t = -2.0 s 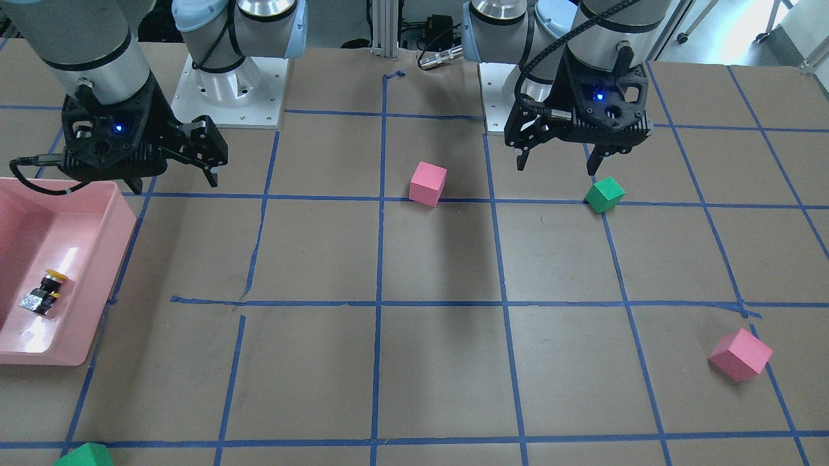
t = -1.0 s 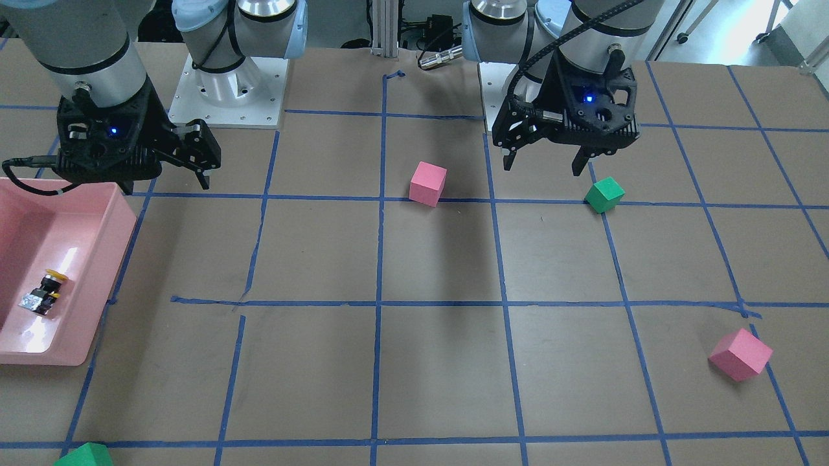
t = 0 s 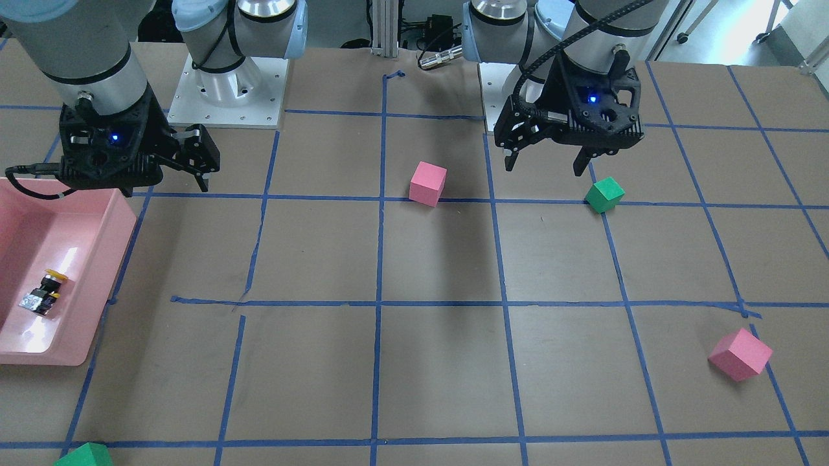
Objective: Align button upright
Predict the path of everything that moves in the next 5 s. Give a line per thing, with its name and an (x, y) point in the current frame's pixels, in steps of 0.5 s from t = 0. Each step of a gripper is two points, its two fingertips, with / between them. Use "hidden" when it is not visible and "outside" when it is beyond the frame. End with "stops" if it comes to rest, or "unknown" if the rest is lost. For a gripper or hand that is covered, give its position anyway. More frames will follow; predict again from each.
robot's left gripper: (574, 170)/(510, 168) (575, 173)/(511, 171) (574, 174)/(510, 172) (575, 175)/(510, 174) (573, 178)/(509, 176) (574, 176)/(510, 174) (575, 172)/(511, 171) (574, 175)/(510, 174) (575, 178)/(511, 177) (580, 186)/(516, 186) (583, 194)/(518, 193)
robot's right gripper: (204, 188)/(134, 192) (203, 188)/(134, 192) (202, 189)/(132, 193) (174, 194)/(105, 195) (96, 233)/(26, 228) (41, 278)/outside (46, 276)/outside (56, 268)/(1, 255) (48, 274)/outside (53, 282)/(3, 274) (67, 285)/(20, 280)

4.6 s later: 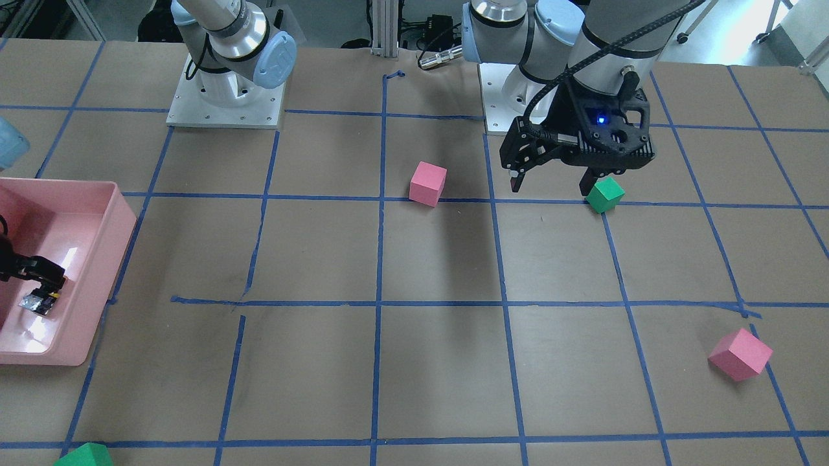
yellow-capped black push button: (44, 293) (41, 290) (38, 288) (46, 289) (82, 302) (117, 314) (172, 328) (280, 345) (337, 351) (361, 350) (386, 350)
robot's right gripper: (57, 283)/(7, 276) (70, 286)/(25, 282) (60, 285)/(44, 283) (49, 275)/(31, 272) (5, 278)/outside (61, 294)/(39, 293) (218, 315)/(198, 314) (317, 331)/(298, 331) (372, 338)/(354, 339) (391, 338)/(374, 341) (395, 338)/(378, 341)

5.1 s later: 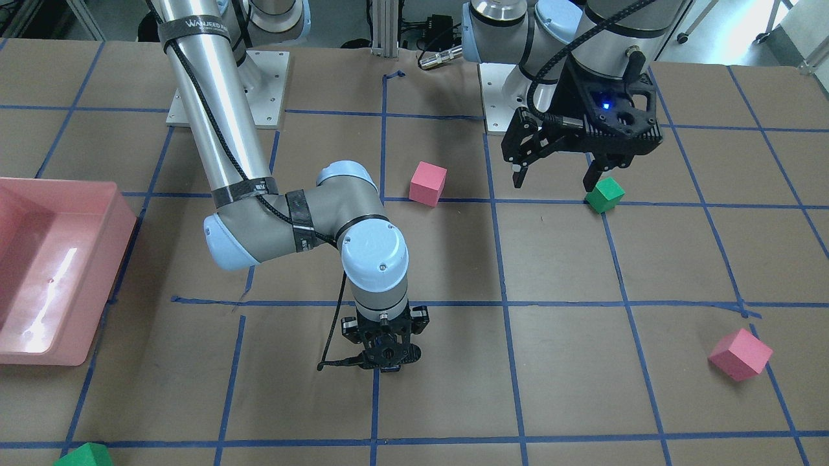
robot's left gripper: (585, 188)/(519, 187) (585, 188)/(519, 188) (581, 189)/(516, 189) (572, 205)/(509, 205) (543, 242)/(485, 240) (519, 255)/(467, 255) (512, 263)/(459, 263) (510, 266)/(457, 266) (498, 275)/(447, 275) (472, 302)/(421, 301) (436, 324)/(386, 325)
robot's right gripper: (396, 338)/(377, 341) (409, 328)/(360, 336) (345, 299)/(287, 309) (219, 268)/(151, 274) (167, 218)/(95, 216) (181, 211)/(108, 212) (215, 213)/(145, 219) (215, 215)/(147, 221) (213, 216)/(144, 222) (208, 216)/(139, 222) (200, 216)/(129, 221)

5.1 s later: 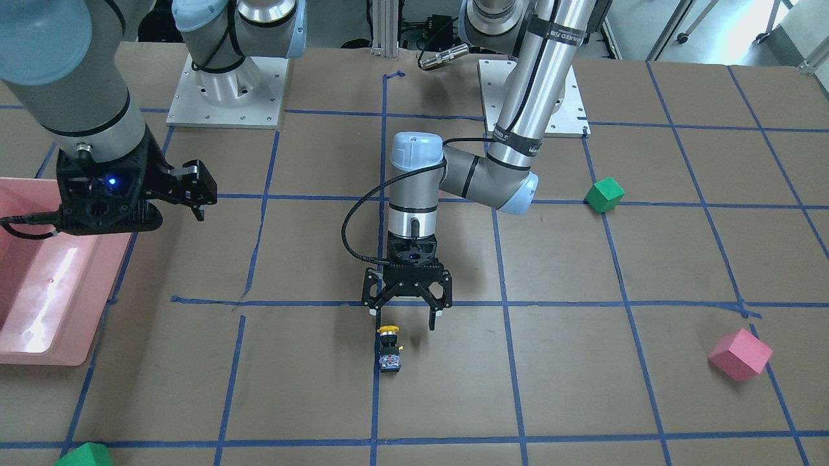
yellow-capped black push button: (389, 349) (389, 349) (389, 349) (387, 347) (381, 341) (381, 323) (386, 299) (381, 297) (377, 294) stops
robot's left gripper: (433, 326)/(384, 326) (418, 331)/(371, 331) (414, 335)/(373, 335) (401, 337)/(380, 337) (399, 333)/(377, 332) (390, 315)/(367, 315) (398, 281)/(375, 283) (385, 269)/(364, 276) (385, 275)/(368, 285) (381, 278)/(364, 289) (385, 273)/(362, 289)

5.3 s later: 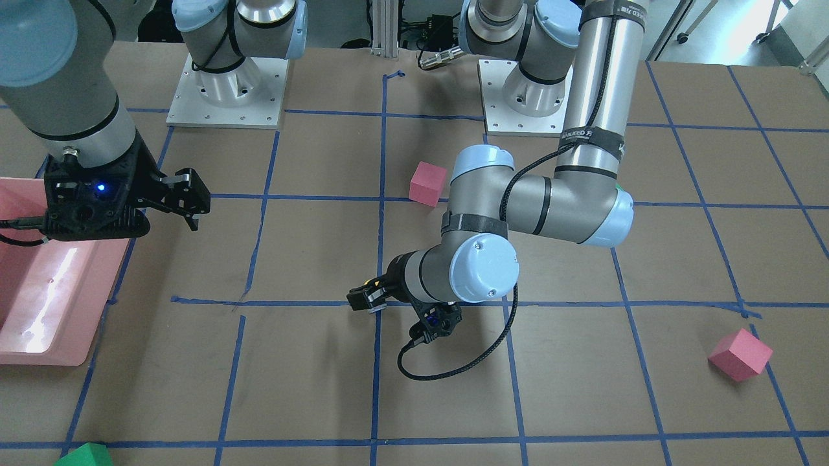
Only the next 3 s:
robot's left gripper: (396, 269)/(357, 294) (424, 264)/(385, 292) (480, 206)/(429, 220) (564, 182)/(501, 177) (607, 217)/(540, 212) (592, 213)/(525, 208) (582, 181)/(517, 175)
robot's right gripper: (193, 225)/(122, 229) (203, 217)/(132, 223) (211, 205)/(140, 210) (218, 196)/(147, 200) stops

